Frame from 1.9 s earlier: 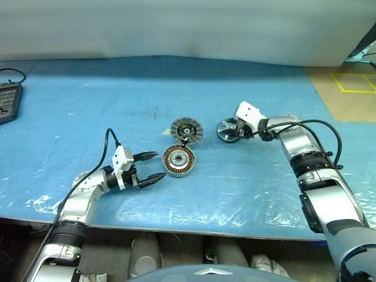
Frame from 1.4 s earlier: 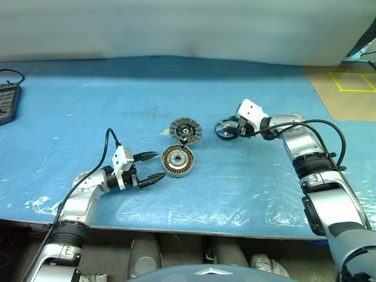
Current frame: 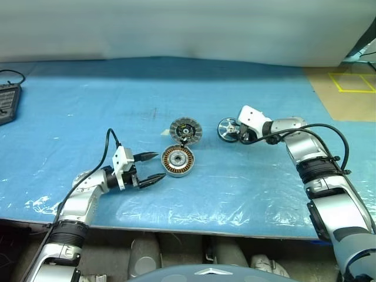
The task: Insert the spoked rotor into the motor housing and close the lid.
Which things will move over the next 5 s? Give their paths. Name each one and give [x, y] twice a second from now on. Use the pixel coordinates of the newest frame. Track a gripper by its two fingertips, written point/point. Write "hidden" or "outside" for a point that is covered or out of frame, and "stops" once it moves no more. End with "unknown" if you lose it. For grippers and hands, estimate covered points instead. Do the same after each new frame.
spoked rotor: [230, 130] [231, 130] [220, 137] [207, 142] [194, 147] [185, 151] [185, 151] [183, 154] [179, 157] stops
right gripper: [233, 124]/[230, 134] [233, 126]/[230, 135] [222, 132]/[222, 141] [209, 136]/[209, 146] [195, 141]/[197, 152] [186, 145]/[189, 156] [186, 146]/[189, 156] [186, 145]/[188, 157] [184, 145]/[187, 159] [181, 147]/[183, 156] [177, 151]/[178, 157]

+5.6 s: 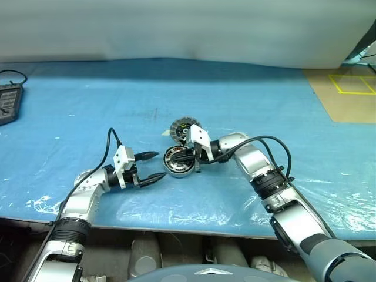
round silver motor lid: [186, 130] [184, 130] [184, 130] [184, 130] [183, 132] [181, 142] [180, 152] [179, 158] stops
right gripper: [172, 155]/[172, 158] [182, 145]/[183, 148] [197, 133]/[198, 135] [194, 122]/[194, 123] [186, 119]/[187, 121] [183, 136]/[183, 138] [179, 153]/[179, 155] [177, 160]/[177, 164] [179, 149]/[177, 160] [179, 139]/[175, 162] [176, 143]/[172, 166]

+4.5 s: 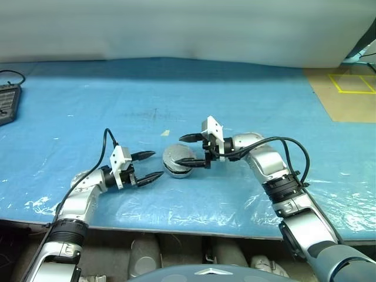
left gripper: [156, 153]/[164, 173] [155, 154]/[163, 173] [154, 154]/[163, 173] [154, 154]/[163, 173] [154, 154]/[163, 173] [154, 154]/[163, 173] [154, 154]/[163, 173] [154, 154]/[163, 173] [154, 154]/[163, 173] [154, 154]/[163, 173] [158, 148]/[164, 157]
right gripper: [179, 139]/[175, 162] [176, 143]/[172, 166] [175, 146]/[171, 166] stops

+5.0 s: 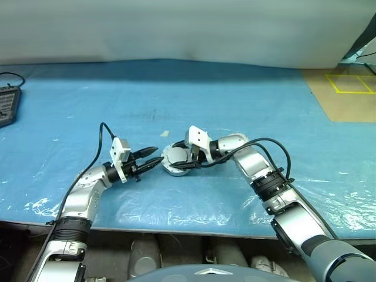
round motor housing: [177, 160] [177, 160] [179, 161] [180, 161] [179, 162] [180, 162] [182, 154] [185, 135] [188, 115] [184, 106] [175, 111]
round silver motor lid: [177, 157] [177, 157] [179, 158] [179, 159] [179, 159] [179, 159] [181, 151] [185, 132] [188, 113] [184, 103] [175, 108]
left gripper: [158, 148]/[164, 157] [163, 156]/[165, 159] [166, 157]/[168, 159] [166, 157]/[168, 158] [165, 156]/[167, 158] [165, 156]/[167, 158] [165, 151]/[166, 154] [163, 139]/[163, 142] [162, 126]/[161, 131] [162, 115]/[162, 122] [166, 112]/[165, 120]
right gripper: [172, 146]/[170, 165] [172, 146]/[170, 165] [175, 145]/[172, 168] [190, 142]/[183, 162] [201, 142]/[193, 153] [189, 156]/[189, 160] [188, 154]/[190, 156] [193, 134]/[195, 138] [197, 115]/[199, 120] [194, 105]/[197, 112] [187, 110]/[190, 116]

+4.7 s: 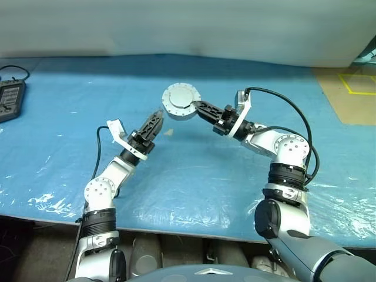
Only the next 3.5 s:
round motor housing: [182, 103] [170, 118] [164, 127] [145, 122] [118, 117] [108, 120] [107, 120] [102, 121]
round silver motor lid: [181, 99] [170, 116] [163, 125] [144, 121] [118, 115] [107, 117] [106, 118] [102, 119]
left gripper: [162, 110]/[162, 118] [169, 113]/[168, 121] [171, 116]/[170, 124] [150, 111]/[149, 119] [120, 105]/[121, 113] [94, 110]/[96, 118] [134, 114]/[148, 122] [163, 123]/[177, 138]
right gripper: [192, 102]/[195, 109] [182, 118]/[185, 122] [178, 122]/[182, 126] [186, 115]/[189, 119] [197, 116]/[191, 121] [202, 120]/[187, 126] [215, 109]/[197, 118] [228, 114]/[214, 129]

